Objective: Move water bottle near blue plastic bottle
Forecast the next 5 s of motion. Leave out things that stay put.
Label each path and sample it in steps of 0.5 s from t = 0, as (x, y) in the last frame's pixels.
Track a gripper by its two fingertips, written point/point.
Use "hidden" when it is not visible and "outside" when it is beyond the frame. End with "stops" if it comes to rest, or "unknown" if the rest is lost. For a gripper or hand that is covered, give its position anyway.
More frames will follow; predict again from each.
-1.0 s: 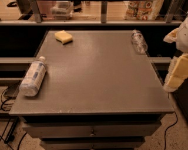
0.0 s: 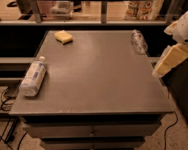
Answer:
clear water bottle: (139, 42) (139, 42) (139, 42) (139, 42) (139, 42) (139, 42) (139, 42) (138, 41) (136, 40) (131, 33) (127, 29)
robot gripper: (156, 76)/(155, 69) (151, 65)/(151, 59) (152, 59)/(152, 54) (145, 56)/(145, 53) (135, 51)/(135, 49) (132, 47)/(133, 45) (130, 46)/(132, 43) (130, 45)/(133, 41) (132, 44)/(135, 39) (131, 38)/(133, 33) (128, 34)/(130, 28)

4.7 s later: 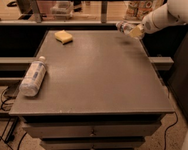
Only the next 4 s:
clear water bottle: (130, 30) (126, 28) (116, 33) (104, 42) (92, 50) (78, 58) (67, 64) (63, 70) (66, 77)
robot gripper: (130, 35)/(132, 30) (127, 34)/(129, 28) (119, 39)/(121, 32) (108, 48)/(110, 40) (97, 56)/(99, 48) (84, 65)/(87, 56) (75, 71)/(78, 61) (68, 76)/(73, 65) (64, 82)/(73, 67)

